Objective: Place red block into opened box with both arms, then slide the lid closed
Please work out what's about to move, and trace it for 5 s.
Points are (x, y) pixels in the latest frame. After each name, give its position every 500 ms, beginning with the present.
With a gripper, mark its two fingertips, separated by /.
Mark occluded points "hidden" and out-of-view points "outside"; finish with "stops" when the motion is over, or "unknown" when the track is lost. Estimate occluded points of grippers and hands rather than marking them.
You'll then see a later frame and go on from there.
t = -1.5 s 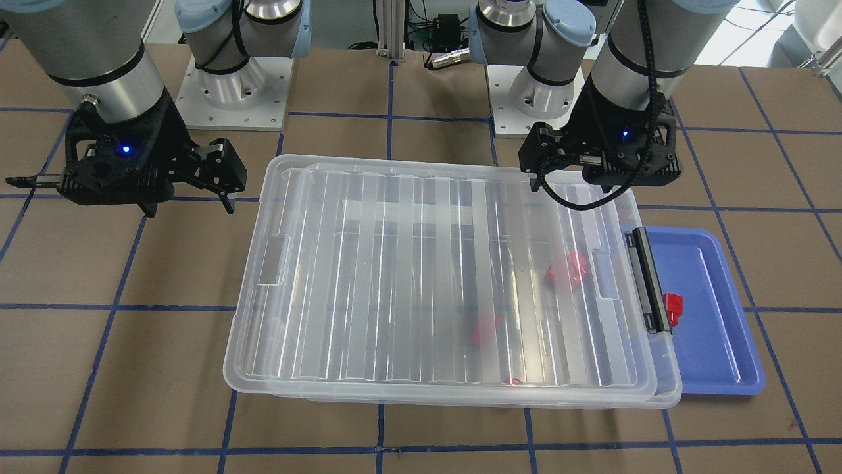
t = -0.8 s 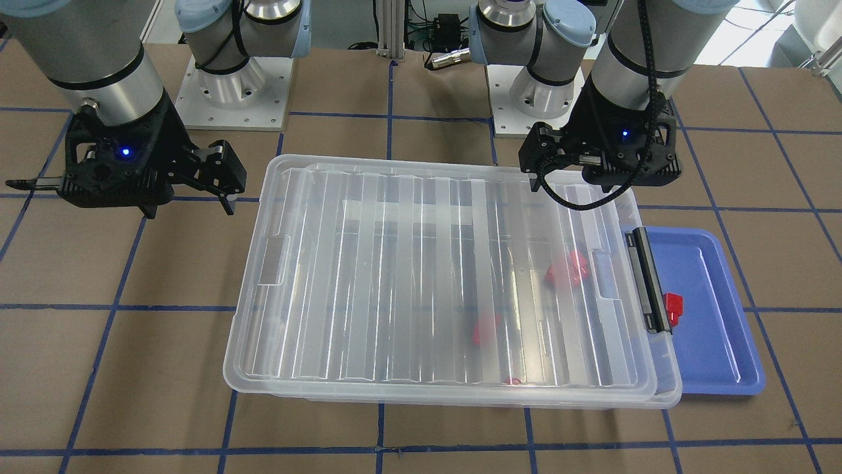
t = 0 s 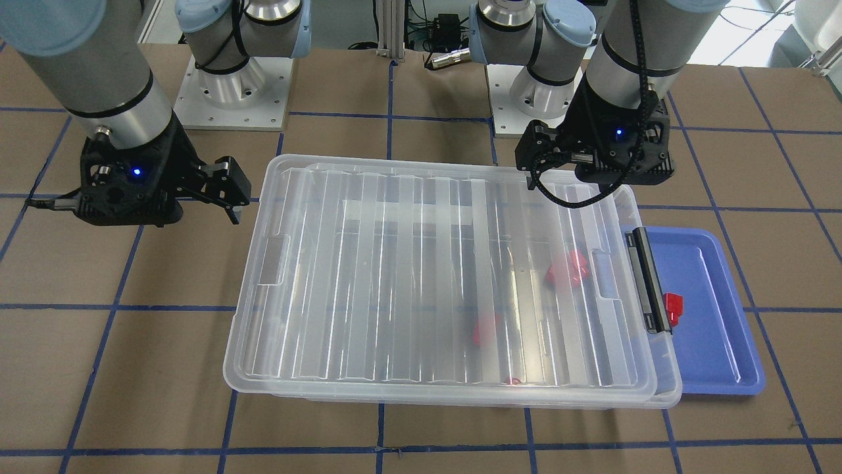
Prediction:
clear plastic lid: (441, 275) (435, 275) (429, 275) (415, 275) (376, 275) (348, 273) (320, 272) (309, 271) stops
red block: (672, 309) (672, 309) (672, 309) (672, 309) (672, 309) (672, 309) (672, 309) (677, 313) (683, 309) (685, 294) (687, 279)
robot's left gripper: (593, 185)/(529, 183) (604, 189)/(539, 187) (676, 207)/(616, 207) (741, 260)/(691, 259) (746, 318)/(701, 306) (725, 333)/(681, 318) (691, 319)/(651, 304) (689, 314)/(655, 302) (712, 316)/(693, 311) (752, 301)/(730, 294) (662, 268)/(640, 264)
robot's right gripper: (246, 241)/(181, 243) (260, 271)/(201, 273) (257, 277)/(199, 279) (215, 283)/(157, 281) (170, 288)/(111, 283) (149, 285)/(89, 278) (127, 275)/(66, 267) (136, 267)/(70, 262) (201, 208)/(128, 209) (213, 187)/(141, 188) (215, 186)/(143, 188)

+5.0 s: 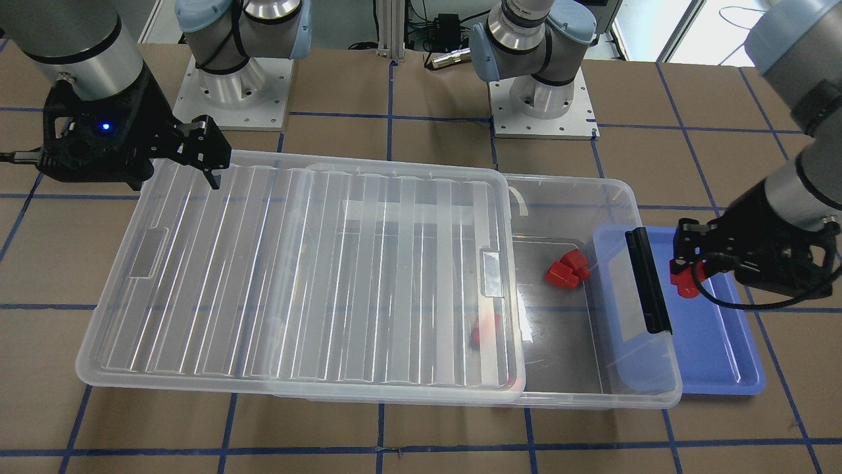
red block: (687, 279) (645, 287) (602, 296) (560, 304) (555, 303) stops
robot's left gripper: (662, 268)/(640, 264) (591, 277)/(571, 276) (573, 292)/(554, 292) (562, 296)/(545, 297) (555, 293)/(538, 294) (567, 297)/(544, 298) (594, 294)/(544, 297) (592, 242)/(531, 240) (554, 166)/(486, 156) (597, 165)/(529, 158) (605, 173)/(540, 168)
robot's right gripper: (215, 186)/(143, 188) (214, 189)/(142, 190) (214, 188)/(143, 189) (213, 183)/(141, 185) (213, 181)/(141, 183) (213, 181)/(140, 183) (206, 183)/(133, 184) (118, 195)/(48, 189) (88, 212)/(23, 205) (111, 222)/(50, 216) (122, 227)/(62, 221)

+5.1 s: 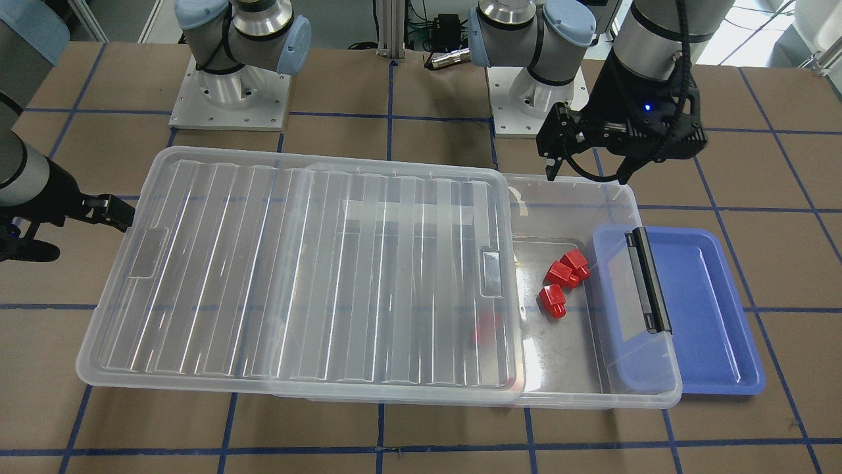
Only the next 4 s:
clear plastic lid: (309, 271) (334, 273) (364, 274) (398, 275) (432, 275) (441, 276) stops
robot's left gripper: (615, 179)/(550, 175) (636, 187)/(574, 188) (620, 184)/(556, 182) (610, 186)/(546, 184) (599, 185)/(534, 183) (607, 184)/(541, 183) (607, 188)/(542, 188) (613, 196)/(546, 194) (622, 201)/(556, 198)
robot's right gripper: (126, 228)/(66, 223) (144, 233)/(84, 229) (179, 235)/(118, 234) (207, 238)/(146, 238) (240, 239)/(180, 243) (241, 239)/(179, 243) (237, 192)/(168, 197) (237, 180)/(167, 182) (231, 187)/(161, 181)

